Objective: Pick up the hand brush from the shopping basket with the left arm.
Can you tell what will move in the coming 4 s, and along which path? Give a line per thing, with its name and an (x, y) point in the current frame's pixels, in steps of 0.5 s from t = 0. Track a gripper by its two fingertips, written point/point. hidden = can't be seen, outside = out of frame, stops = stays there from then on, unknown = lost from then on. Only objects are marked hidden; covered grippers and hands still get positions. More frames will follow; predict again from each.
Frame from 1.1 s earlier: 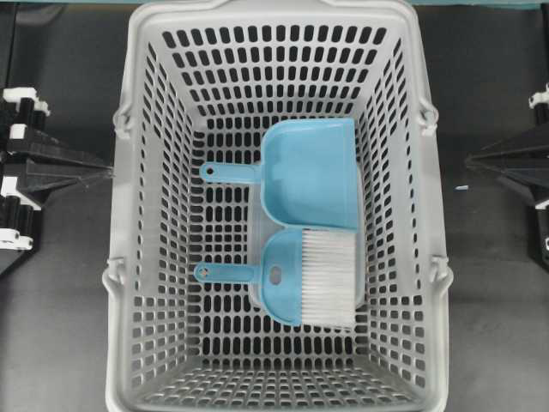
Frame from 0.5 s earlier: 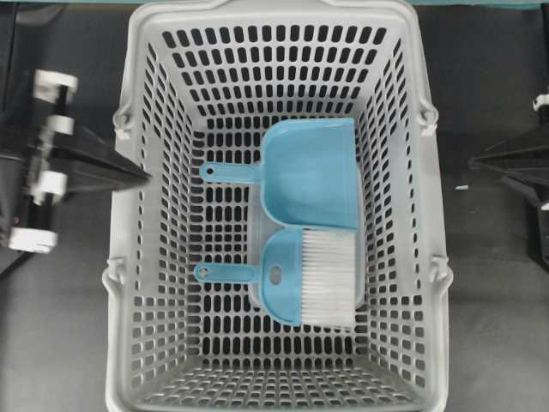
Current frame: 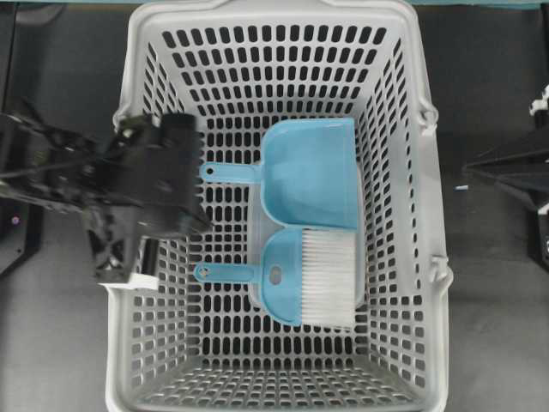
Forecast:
blue hand brush with white bristles: (293, 276) (293, 276) (293, 276) (293, 276) (296, 274) (306, 254) (314, 234) (317, 239) (319, 244)
robot's left gripper: (210, 223)/(209, 230) (224, 213)/(222, 280) (234, 238)/(232, 300) (233, 245)/(230, 302) (233, 268)/(231, 287) (229, 250)/(227, 274) (232, 233)/(231, 259) (238, 236)/(237, 261) (239, 237)/(238, 263)
robot's right gripper: (484, 184)/(483, 169) (490, 216)/(483, 141) stops

